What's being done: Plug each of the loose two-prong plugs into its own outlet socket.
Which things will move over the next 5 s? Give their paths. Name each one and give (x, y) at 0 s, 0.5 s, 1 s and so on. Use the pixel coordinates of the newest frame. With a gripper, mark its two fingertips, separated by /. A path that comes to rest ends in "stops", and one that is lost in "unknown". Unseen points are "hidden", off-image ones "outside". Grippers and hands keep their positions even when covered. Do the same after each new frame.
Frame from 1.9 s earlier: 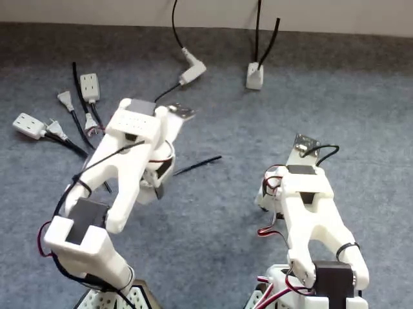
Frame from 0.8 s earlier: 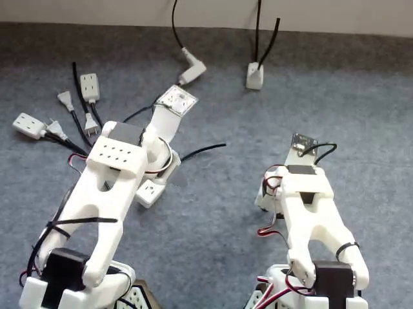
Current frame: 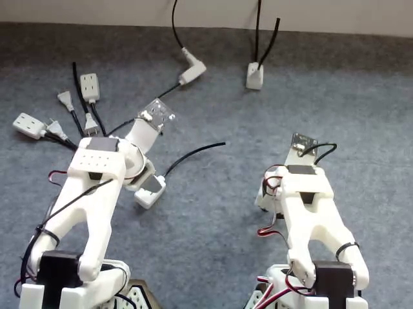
white outlet socket with black cord: (150, 192) (151, 193) (152, 194) (151, 192) (150, 189) (153, 190) (150, 183) (147, 175) (147, 175) (144, 170) (141, 173)
left gripper: (157, 191)/(129, 173) (157, 199)/(132, 177) (156, 207)/(135, 182) (155, 207)/(139, 183) (154, 200)/(143, 181) (156, 206)/(144, 179) (161, 227)/(145, 195) (157, 234)/(140, 203) (129, 191)/(111, 169) (131, 170)/(114, 154) (134, 160)/(115, 145)

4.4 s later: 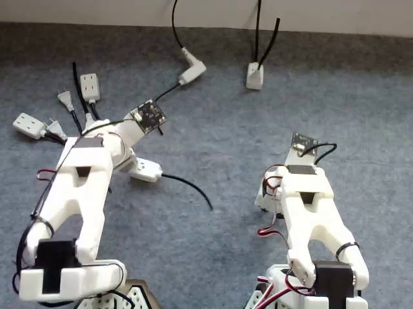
white outlet socket with black cord: (145, 170) (141, 173) (142, 175) (150, 188) (150, 188) (149, 194) (149, 203) (149, 209) stops
left gripper: (130, 173)/(114, 156) (134, 161)/(115, 145) (142, 154)/(124, 139) (176, 134)/(159, 120) (176, 156)/(152, 140) (166, 186)/(139, 170) (158, 205)/(134, 192) (136, 199)/(123, 189) (154, 173)/(126, 171) (166, 196)/(137, 197) (164, 223)/(135, 222)

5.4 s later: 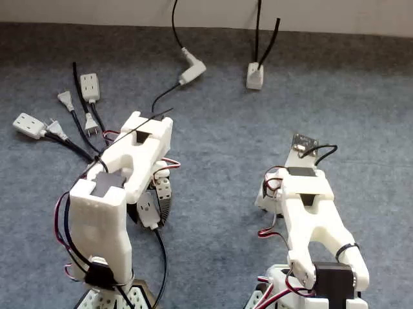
white outlet socket with black cord: (148, 211) (155, 198) hidden (215, 176) (222, 173) (221, 171) (221, 168) (221, 168) (221, 168) (216, 161) (204, 152)
left gripper: (162, 226)/(137, 224) (177, 202)/(159, 197) (204, 178)/(189, 167) (215, 191)/(201, 177) (218, 186)/(200, 169) (222, 171)/(192, 154) (210, 160)/(179, 144) (203, 162)/(175, 145) (229, 183)/(201, 160) (225, 178)/(203, 160) (210, 166)/(193, 153)
right gripper: (266, 211)/(280, 216) (266, 211)/(280, 216) (266, 211)/(280, 216) (266, 211)/(280, 216) (266, 211)/(280, 216) (266, 211)/(280, 216) (266, 211)/(280, 216) (271, 210)/(284, 216) (282, 208)/(295, 216) stops

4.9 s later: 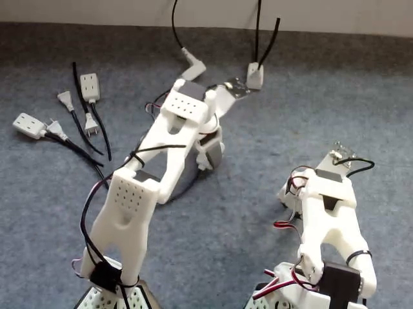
white outlet socket with black cord: (210, 154) (181, 140) (179, 138) (187, 141) (186, 141) (192, 152) (187, 155) (167, 144) (154, 138) (150, 140) (150, 140)
left gripper: (215, 169)/(199, 156) (190, 151)/(170, 140) (154, 142)/(127, 126) (176, 142)/(143, 126) (190, 153)/(166, 137) (206, 168)/(186, 154) (204, 172)/(185, 159) (184, 154)/(164, 141) (168, 137)/(148, 124) (159, 127)/(136, 112) (124, 117)/(95, 101)

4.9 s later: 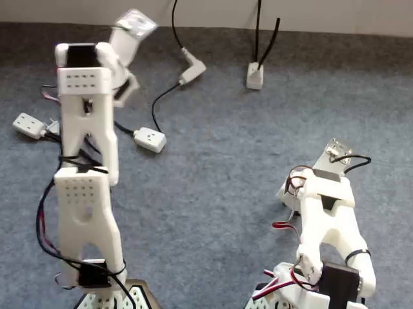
white outlet socket with black cord: (150, 140) (150, 140) (150, 140) (150, 140) hidden hidden hidden hidden hidden hidden (256, 144)
joined white plug and socket with black cords: (193, 69) (193, 69) (193, 69) (193, 69) (193, 69) (193, 69) (193, 69) (193, 69) (198, 67) (206, 64) (204, 61)
left gripper: (131, 108)/(103, 90) (97, 154)/(61, 145) (112, 194)/(74, 207) (92, 190)/(59, 209) (78, 192)/(51, 209) (69, 194)/(47, 209) (70, 194)/(48, 209) (72, 191)/(49, 207) (74, 191)/(51, 208) stops
right gripper: (284, 205)/(296, 215) (271, 192)/(285, 196) (236, 153)/(253, 143) (174, 180)/(185, 152) (158, 165)/(169, 137) (143, 154)/(154, 129) (132, 150)/(141, 131) (137, 153)/(148, 135) (178, 161)/(193, 148) (227, 161)/(243, 151) (260, 160)/(277, 153)

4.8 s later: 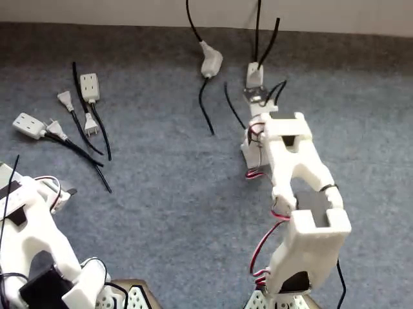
white outlet socket with black cord: (258, 143) (252, 145) (252, 145) (252, 144) (260, 141) (272, 136) (272, 136) (273, 136) (248, 148) (204, 169) (177, 182)
joined white plug and socket with black cords: (210, 61) (196, 61) stops
right gripper: (256, 159)/(272, 151) (267, 162)/(285, 154) (256, 158)/(280, 148) (245, 154)/(268, 141) (261, 150)/(281, 138) (276, 147)/(297, 138) (266, 145)/(289, 137) (264, 145)/(285, 139) (240, 156)/(257, 149) (197, 175)/(212, 164) (172, 186)/(185, 173)

